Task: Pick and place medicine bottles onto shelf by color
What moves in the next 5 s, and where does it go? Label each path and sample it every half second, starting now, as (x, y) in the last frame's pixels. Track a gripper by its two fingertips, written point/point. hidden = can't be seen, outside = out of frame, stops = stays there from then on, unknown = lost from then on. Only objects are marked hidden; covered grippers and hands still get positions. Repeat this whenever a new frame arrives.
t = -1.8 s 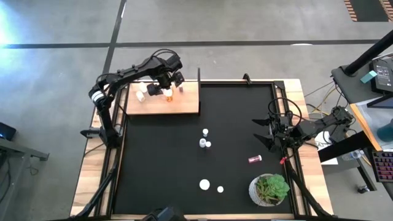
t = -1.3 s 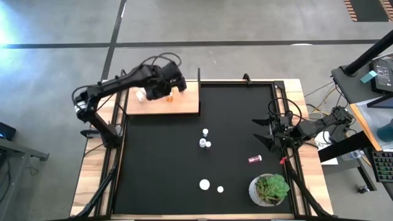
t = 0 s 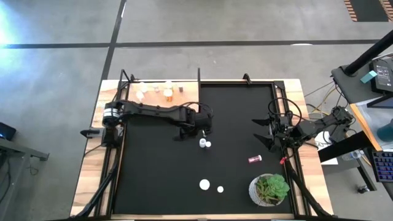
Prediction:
white medicine bottle: (203, 143) (202, 143) (201, 144) (193, 140) (173, 133) (154, 125) (144, 120) (142, 112) (142, 109) stops
left gripper: (192, 139)/(205, 134) (194, 141)/(205, 137) (196, 143)/(204, 140) (189, 142)/(196, 138) (170, 134)/(177, 130) (150, 126)/(158, 122) (139, 122)/(147, 117) (138, 114)/(146, 110) (137, 111)/(145, 106) (136, 109)/(143, 104) (135, 109)/(142, 104)

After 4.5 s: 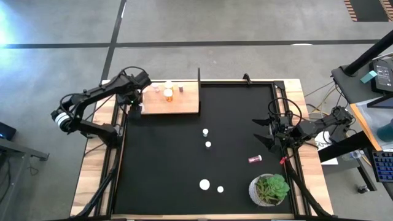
left gripper: (136, 109)/(143, 104) (135, 109)/(142, 104) (134, 109)/(142, 104) (132, 107)/(143, 99) (137, 109)/(149, 102) (157, 121)/(169, 115) (182, 133)/(195, 128) (198, 144)/(211, 139) (200, 146)/(213, 142) (202, 148)/(213, 144) (204, 147)/(211, 144)

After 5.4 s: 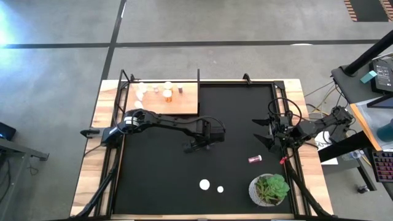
small purple white-capped bottle: (208, 146) (203, 147) (187, 132) (182, 120) (180, 109) (179, 98) stops
left gripper: (204, 147)/(210, 145) (200, 148)/(205, 145) (184, 134)/(190, 131) (179, 121)/(185, 118) (178, 110)/(183, 107) (176, 99)/(182, 95) (177, 99)/(183, 95) (177, 99)/(183, 95) (175, 99)/(184, 93) stops

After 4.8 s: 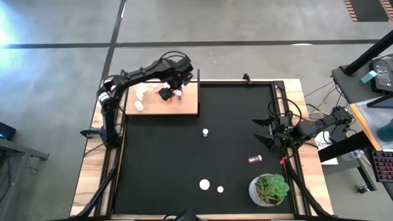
small blue white-capped bottle: (205, 133) (205, 133) (205, 133) (205, 133) (205, 133) (204, 133) (203, 134) (193, 127) (180, 116) (177, 110) (179, 108)
left gripper: (172, 95)/(183, 87) (174, 102)/(185, 94) (189, 124)/(201, 119) (197, 135)/(209, 130) (199, 136)/(210, 132) (200, 135)/(208, 132) (200, 135)/(206, 133) (190, 128)/(196, 126) (177, 117)/(183, 115) (175, 111)/(180, 108) (176, 109)/(182, 105)

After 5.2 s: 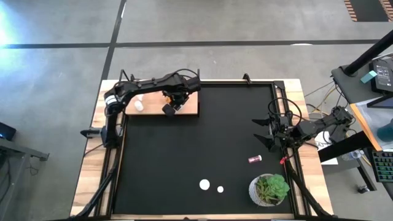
left gripper: (177, 109)/(182, 105) (176, 108)/(182, 104) (175, 109)/(183, 103) (173, 107)/(184, 99) (169, 104)/(181, 97) (173, 122)/(185, 117) (196, 149)/(206, 139) (198, 177)/(208, 166) (196, 188)/(207, 177) stops

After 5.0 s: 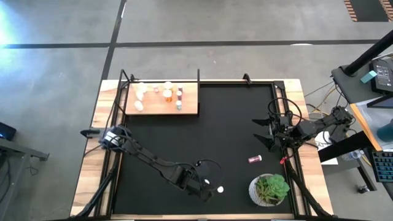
orange white-capped pill bottle: (204, 184) (204, 184) (204, 184) (202, 180) (202, 175) hidden hidden (168, 105) stops
left gripper: (198, 190)/(209, 179) (199, 190)/(209, 180) (200, 188)/(207, 180) (199, 184)/(206, 176) (196, 168)/(201, 160) (185, 137)/(189, 128) (174, 112)/(176, 103) (169, 110)/(170, 101) stops

